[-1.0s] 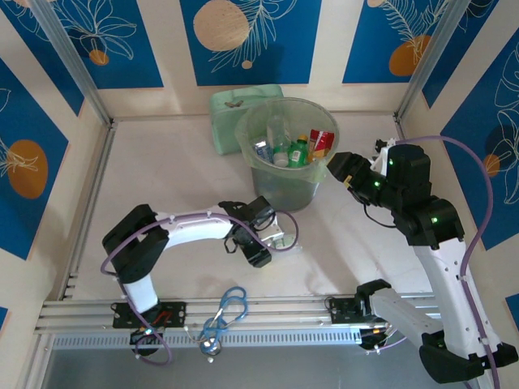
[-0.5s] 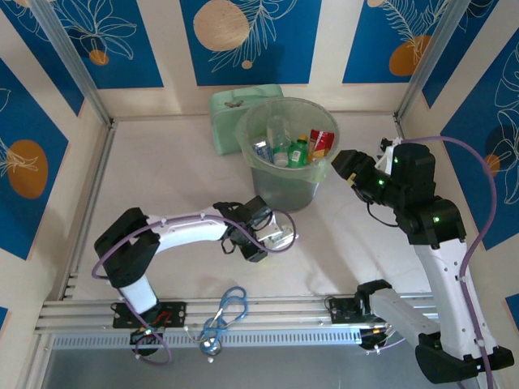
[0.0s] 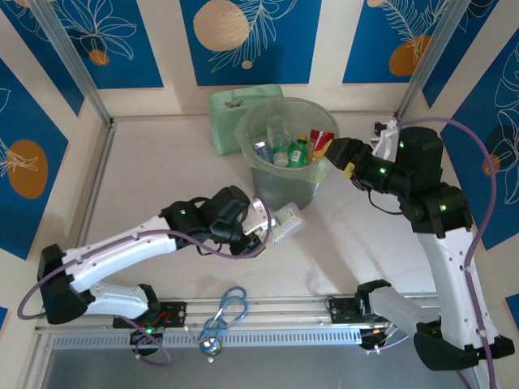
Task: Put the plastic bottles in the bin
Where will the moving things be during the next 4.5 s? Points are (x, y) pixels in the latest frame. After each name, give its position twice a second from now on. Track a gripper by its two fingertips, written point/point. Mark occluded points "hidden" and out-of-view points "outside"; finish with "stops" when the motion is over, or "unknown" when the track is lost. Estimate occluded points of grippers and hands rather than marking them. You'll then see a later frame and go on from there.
clear plastic bottle with white cap: (281, 226) (282, 139) (290, 111) (300, 112) (298, 120) (293, 130) stops
robot's left gripper: (258, 237)/(263, 247) (281, 164)/(292, 168) (290, 142)/(300, 137) (301, 133)/(311, 128) (296, 140)/(317, 130) (273, 139)/(297, 132) (166, 164)/(199, 165) (146, 192)/(175, 193) (146, 187)/(174, 186) (148, 185)/(177, 184)
robot's right gripper: (325, 149)/(338, 162) (328, 143)/(342, 155) (348, 160)/(363, 176) (349, 160)/(363, 176) (352, 159)/(367, 176) (352, 158)/(366, 174) (366, 196)/(384, 221) (357, 204)/(384, 215) (336, 182)/(363, 186) (335, 179)/(362, 181)

